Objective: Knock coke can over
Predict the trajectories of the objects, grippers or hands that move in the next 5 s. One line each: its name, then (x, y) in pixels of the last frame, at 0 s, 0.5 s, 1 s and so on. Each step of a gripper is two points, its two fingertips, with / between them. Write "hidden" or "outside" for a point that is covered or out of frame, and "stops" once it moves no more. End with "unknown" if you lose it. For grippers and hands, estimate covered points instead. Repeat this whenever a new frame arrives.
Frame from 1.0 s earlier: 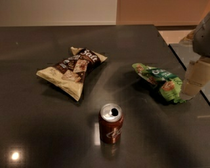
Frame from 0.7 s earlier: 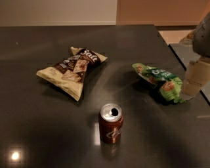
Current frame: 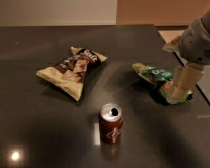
red coke can: (111, 124) (111, 124) (111, 124) (111, 124) (111, 124) (111, 124) (111, 124) (110, 119) (116, 110) (126, 110) (135, 110)
robot gripper: (163, 48)/(171, 102) (147, 61)/(161, 115) (132, 71)/(150, 129) (120, 78)/(140, 139) (111, 85)/(132, 149) (106, 93)/(124, 148) (100, 106)/(108, 137) (99, 102)/(107, 132) (105, 95)/(112, 121) (114, 96)/(122, 121) (122, 97)/(131, 122)

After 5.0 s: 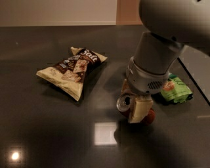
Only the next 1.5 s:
red coke can: (135, 110) (131, 112) (126, 113) (123, 115)
robot gripper: (122, 97)/(131, 122) (120, 96)/(134, 131) (117, 94)/(136, 140) (115, 94)/(138, 147)

